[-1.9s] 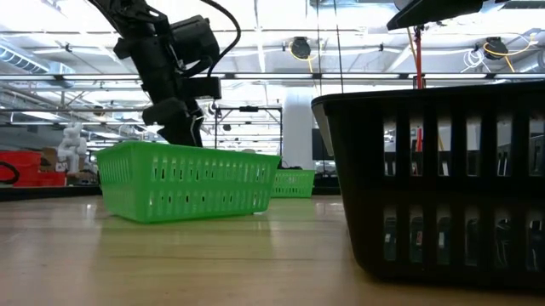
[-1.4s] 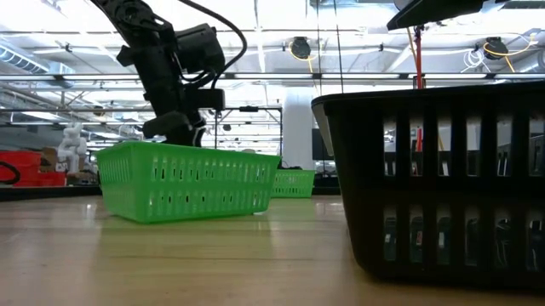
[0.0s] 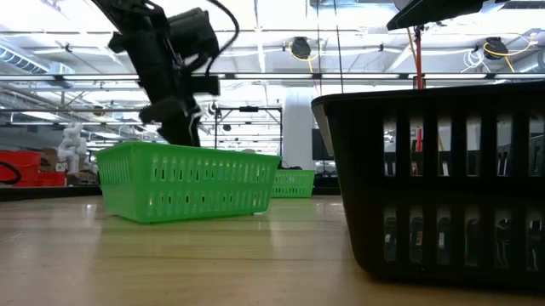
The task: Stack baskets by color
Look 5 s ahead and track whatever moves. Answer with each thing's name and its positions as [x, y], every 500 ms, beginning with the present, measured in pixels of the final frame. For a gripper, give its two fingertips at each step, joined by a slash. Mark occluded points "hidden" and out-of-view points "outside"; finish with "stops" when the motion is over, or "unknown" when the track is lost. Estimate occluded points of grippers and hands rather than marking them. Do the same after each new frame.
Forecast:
green plastic basket: [186, 181] [186, 181] [186, 181] [186, 181] [185, 172] [194, 164] [201, 161] [200, 162] [229, 129] [269, 107] [289, 117]
robot's left gripper: [202, 158]/[198, 162] [207, 100]/[203, 100] [201, 72]/[191, 68] [195, 59]/[179, 53] [196, 76]/[181, 71] [197, 63]/[170, 54] [175, 126]/[137, 129] [163, 139]/[141, 145] [182, 127]/[180, 127] [265, 93]/[265, 93] [292, 122]/[292, 122]
robot's right gripper: [399, 20]/[390, 23] [388, 1]/[379, 11] [317, 26]/[310, 33] [282, 120]/[275, 122] [281, 161]/[271, 160] [277, 164]/[276, 164] [282, 170]/[281, 170] [284, 172]/[283, 172] [299, 139]/[293, 137] [304, 35]/[305, 43] [303, 75]/[303, 74]

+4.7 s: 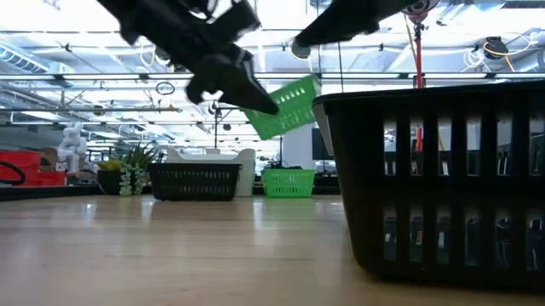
green plastic basket: [283, 107] [293, 124] [291, 125] [284, 133] [284, 131] [284, 130] [285, 128] [285, 128] [290, 139] [288, 155] [286, 170]
robot's left gripper: [278, 109]/[278, 110] [291, 122]/[291, 122] [289, 121]/[289, 121] [288, 119]/[288, 120] [273, 74]/[278, 79] [212, 73]/[216, 75] [195, 65]/[198, 63] [198, 67]/[200, 65] stops
robot's right gripper: [301, 42]/[301, 46] [312, 96]/[311, 93] [314, 106]/[314, 104] [309, 113]/[309, 113] [308, 115]/[308, 115] [302, 101]/[302, 101] [303, 107]/[303, 107] [303, 108]/[303, 108] [308, 120]/[308, 120] [306, 136]/[306, 136] [305, 150]/[304, 149]

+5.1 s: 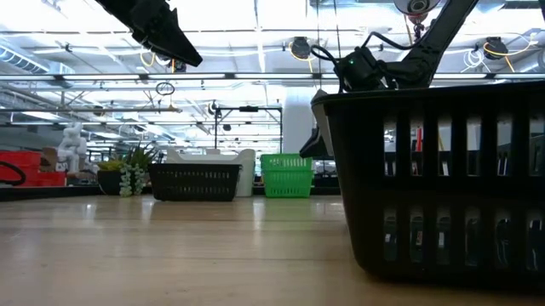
robot's left gripper: [199, 64]/[202, 62] [199, 64]/[202, 62] [207, 56]/[208, 51] [207, 55]/[209, 49] [192, 45]/[188, 34] outside outside outside outside outside outside
robot's right gripper: [304, 150]/[304, 149] [304, 151]/[304, 147] [311, 104]/[312, 101] [380, 47]/[375, 54] [440, 34]/[422, 47] [444, 55]/[424, 63] [424, 76]/[408, 81] [414, 66]/[398, 70] [409, 53]/[393, 57] [409, 53]/[393, 58] [367, 24]/[359, 32]

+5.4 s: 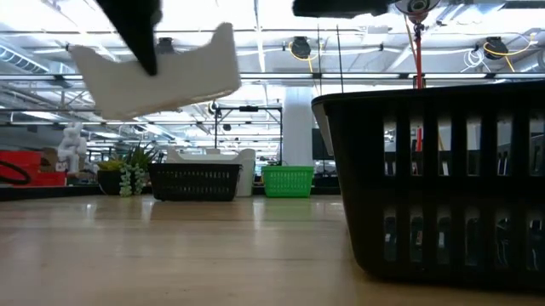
white plastic bin: [160, 76] [196, 95] [214, 100] [218, 100] [222, 96] [226, 87] [227, 84] [229, 80] [229, 79] [225, 67] [221, 55]
robot's left gripper: [155, 76]/[155, 76] [197, 95]/[197, 95] [206, 103]/[206, 103] [212, 99]/[212, 99] [219, 95]/[219, 95] [230, 83]/[229, 86] [234, 70]/[232, 77] [234, 72]/[232, 75] [231, 79]/[229, 83] [234, 82]/[233, 83] [232, 77]/[232, 77]
robot's right gripper: [300, 10]/[299, 14] [274, 41]/[275, 35] [268, 55]/[268, 47] [271, 83]/[269, 73] [277, 91]/[277, 89] [278, 91]/[278, 91] [278, 83]/[278, 83] [278, 81]/[278, 81] [278, 81]/[278, 81] [279, 82]/[279, 81] [277, 63]/[276, 60]

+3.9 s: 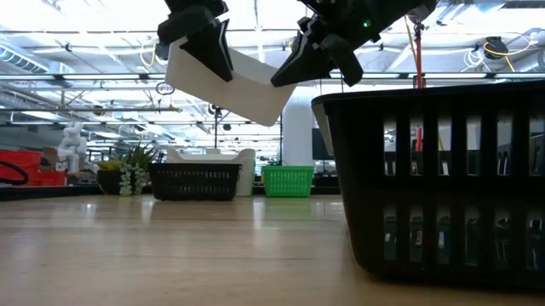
white plastic bin: [230, 82] [226, 69] [222, 57] [220, 50] [223, 64] [222, 88] [222, 110] [216, 126] [210, 141] [209, 144] [209, 147]
robot's left gripper: [233, 76]/[231, 80] [234, 82]/[233, 83] [234, 81]/[234, 81] [221, 39]/[221, 39] [224, 61]/[224, 62] [218, 81]/[217, 81] [223, 107]/[223, 107] [216, 124]/[216, 124] [209, 134]/[209, 134] stops
robot's right gripper: [278, 81]/[278, 81] [279, 81]/[279, 81] [278, 76]/[277, 74] [304, 20]/[301, 18] [340, 29]/[337, 27] [353, 42]/[350, 41] [357, 45]/[354, 45] stops

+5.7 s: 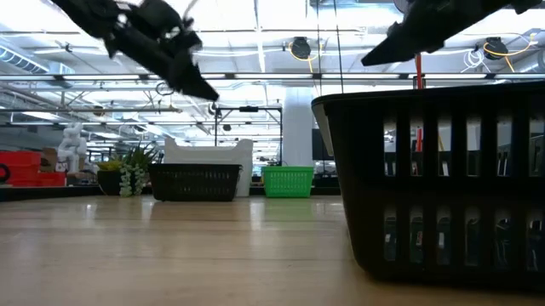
green plastic basket: hidden hidden hidden hidden hidden hidden hidden hidden hidden [488, 128] [417, 117]
robot's left gripper: [217, 100]/[218, 99] [204, 56]/[203, 52] [205, 42]/[202, 36] [220, 36]/[216, 27] [236, 33]/[233, 22] [237, 50]/[235, 39] [237, 50]/[235, 39] [237, 49]/[235, 40] [238, 48]/[234, 41] [241, 66]/[239, 64] [223, 80]/[221, 79]
robot's right gripper: [370, 52]/[365, 56] [417, 16]/[409, 30] outside/[520, 2] outside outside outside outside outside outside outside [444, 77]/[444, 77]

